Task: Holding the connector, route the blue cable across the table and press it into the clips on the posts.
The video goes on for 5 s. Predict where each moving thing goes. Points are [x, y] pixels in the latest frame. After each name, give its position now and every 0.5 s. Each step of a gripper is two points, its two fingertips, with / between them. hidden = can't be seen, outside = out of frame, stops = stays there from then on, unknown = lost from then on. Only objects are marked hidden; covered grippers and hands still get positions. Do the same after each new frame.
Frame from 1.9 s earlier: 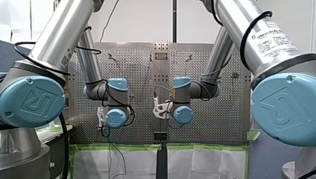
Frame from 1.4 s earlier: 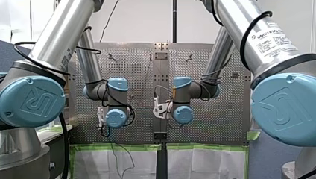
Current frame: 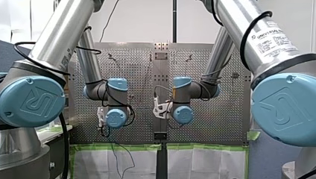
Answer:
thin blue cable: [124, 137] [123, 137] [122, 137] [122, 137] [123, 137] [123, 137] [122, 136] [123, 135] [121, 129] [119, 122] [118, 115]
left gripper: [124, 111]/[127, 111] [124, 111]/[127, 111] [124, 111]/[127, 111] [124, 111]/[127, 111] [124, 111]/[127, 111] [124, 111]/[127, 111] [121, 108]/[124, 108] [120, 107]/[123, 107] [116, 100]/[119, 100] [110, 90]/[113, 90] [109, 79]/[112, 79]
right gripper: [173, 111]/[175, 111] [173, 111]/[175, 111] [173, 111]/[175, 111] [173, 111]/[175, 111] [173, 111]/[175, 111] [172, 111]/[175, 111] [169, 117]/[172, 117] [169, 118]/[171, 118] [165, 105]/[167, 105] [160, 85]/[162, 85] [155, 75]/[158, 75]

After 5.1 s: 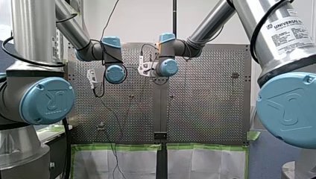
thin blue cable: [118, 114] [116, 109] [115, 106] [115, 105] [112, 104] [112, 103] stops
left gripper: [109, 77]/[112, 76] [106, 70]/[109, 70] [104, 65]/[107, 64] [102, 62]/[105, 61] [101, 62]/[104, 61] [100, 62]/[103, 62] [99, 63]/[102, 62] [100, 64]/[103, 64] [101, 67]/[104, 67] stops
right gripper: [154, 74]/[157, 74] [150, 70]/[152, 70] [147, 64]/[149, 64] [143, 64]/[145, 64] [140, 62]/[142, 63] [139, 58]/[141, 59] [139, 53]/[142, 53] [141, 52]/[144, 53] [142, 54]/[145, 54] [140, 58]/[143, 59] [140, 60]/[143, 60]

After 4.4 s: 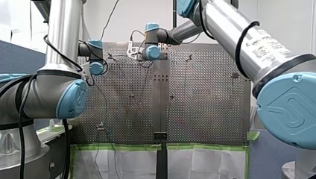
thin blue cable: [110, 102] [110, 103] [111, 103] [111, 103] [111, 103] [112, 103] [111, 103] [111, 103] [111, 103] [110, 103] [113, 108]
left gripper: [102, 68]/[105, 68] [102, 67]/[105, 67] [102, 66]/[105, 66] [103, 65]/[106, 64] [106, 63]/[109, 62] [108, 61]/[111, 60] [111, 61]/[114, 61] [114, 61]/[117, 61] [115, 62]/[118, 62] [115, 63]/[118, 63] [115, 69]/[118, 69]
right gripper: [140, 58]/[143, 58] [140, 59]/[143, 60] [140, 61]/[143, 61] [140, 62]/[143, 62] [141, 62]/[143, 62] [141, 62]/[144, 62] [142, 63]/[145, 63] [143, 63]/[145, 63] [143, 63]/[145, 63] [143, 65]/[145, 65] [143, 72]/[145, 72]

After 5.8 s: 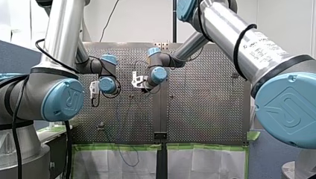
left gripper: [114, 90]/[117, 90] [113, 98]/[116, 98] [116, 97]/[118, 97] [116, 96]/[119, 96] [117, 94]/[120, 94] [118, 92]/[121, 92] [116, 93]/[122, 93] [115, 92]/[122, 92] [120, 92]/[127, 92] [124, 91]/[132, 91] [133, 94]/[140, 94]
right gripper: [143, 91]/[145, 91] [144, 98]/[146, 98] [148, 95]/[150, 95] [151, 95]/[153, 95] [154, 95]/[157, 95] [157, 95]/[160, 95] [159, 94]/[161, 94] [159, 94]/[161, 94] [159, 95]/[161, 95] stops

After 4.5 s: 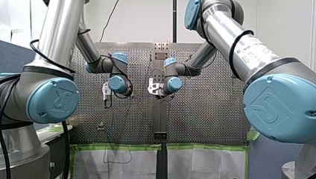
thin blue cable: [118, 113] [118, 113] [117, 113] [117, 113] [117, 113] [118, 112] [118, 110] [118, 106] [119, 100] [120, 95] [121, 93]
left gripper: [124, 91]/[132, 91] [133, 94]/[140, 94] [136, 96]/[144, 96] [139, 99]/[146, 99] [142, 99]/[145, 99] [142, 98]/[145, 98] [141, 92]/[144, 92] [141, 83]/[144, 82] [140, 72]/[143, 71] [138, 60]/[141, 60] [139, 59]/[142, 58]
right gripper: [159, 96]/[161, 96] [159, 97]/[162, 97] [159, 97]/[162, 97] [159, 97]/[162, 97] [159, 97]/[162, 97] [159, 95]/[162, 95] [159, 90]/[162, 90] [159, 79]/[161, 79] [159, 66]/[162, 67] [160, 58]/[162, 59] [161, 55]/[164, 55]

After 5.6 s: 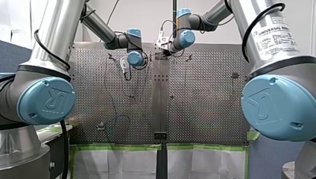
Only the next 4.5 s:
left gripper: [141, 65]/[144, 64] [143, 65]/[146, 64] [141, 65]/[144, 64] [140, 65]/[145, 64] [141, 63]/[147, 62] [144, 60]/[150, 59] [148, 57]/[154, 56] [156, 56]/[162, 56] [158, 55]/[165, 55] [159, 56]/[165, 56]
right gripper: [164, 54]/[166, 55] [168, 56]/[170, 57] [172, 59]/[174, 59] [172, 59]/[175, 59] [173, 58]/[176, 59] [174, 57]/[177, 58] [175, 56]/[178, 57] stops

